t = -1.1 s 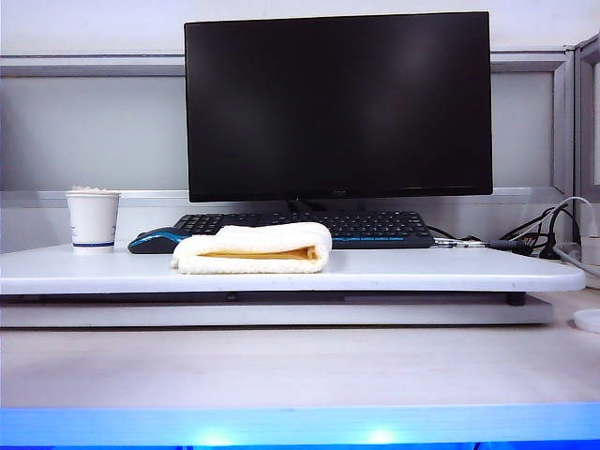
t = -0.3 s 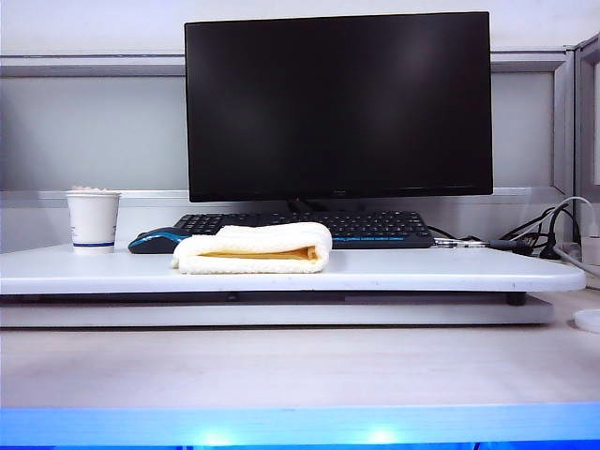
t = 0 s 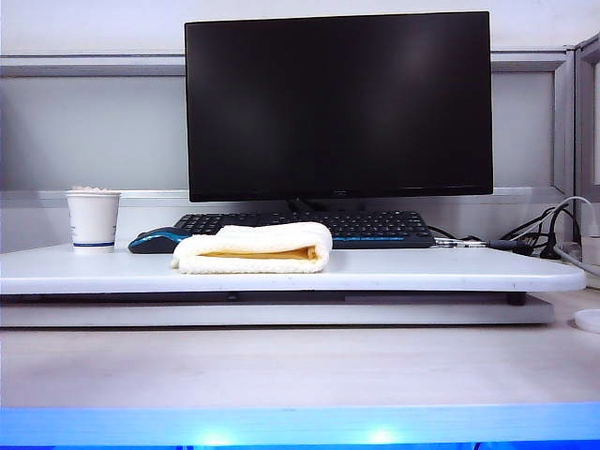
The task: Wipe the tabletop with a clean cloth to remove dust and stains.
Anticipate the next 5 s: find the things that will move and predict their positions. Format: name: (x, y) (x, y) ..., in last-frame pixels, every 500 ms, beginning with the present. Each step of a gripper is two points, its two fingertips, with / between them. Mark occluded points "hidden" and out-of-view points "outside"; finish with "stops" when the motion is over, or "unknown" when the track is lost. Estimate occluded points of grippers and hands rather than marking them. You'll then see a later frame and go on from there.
folded pale yellow cloth: (253, 248) (253, 248) (253, 248) (253, 248) (253, 248) (255, 248) (279, 244) (337, 243) (396, 241) (314, 244) (227, 246)
robot's right gripper: outside outside outside/(598, 40) (295, 89)/(348, 133) (276, 188)/(329, 219) (287, 238)/(316, 253) (315, 249)/(318, 250) (383, 262)/(386, 263) (454, 258)/(458, 259) (367, 256)/(370, 257) (246, 261)/(249, 262)

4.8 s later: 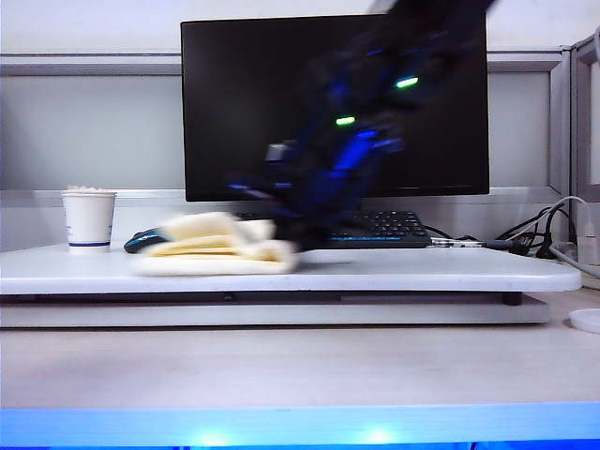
folded pale yellow cloth: (217, 247) (240, 245) (369, 244) (437, 243) (339, 245) (239, 249) (219, 250) stops
robot's right gripper: (279, 260)/(282, 261) (292, 264)/(295, 265) (416, 268)/(419, 269) (494, 259)/(498, 260) (386, 256)/(390, 257) (270, 260)/(274, 262) (264, 234)/(323, 258) (406, 104)/(456, 118) (553, 66)/(598, 82) outside outside

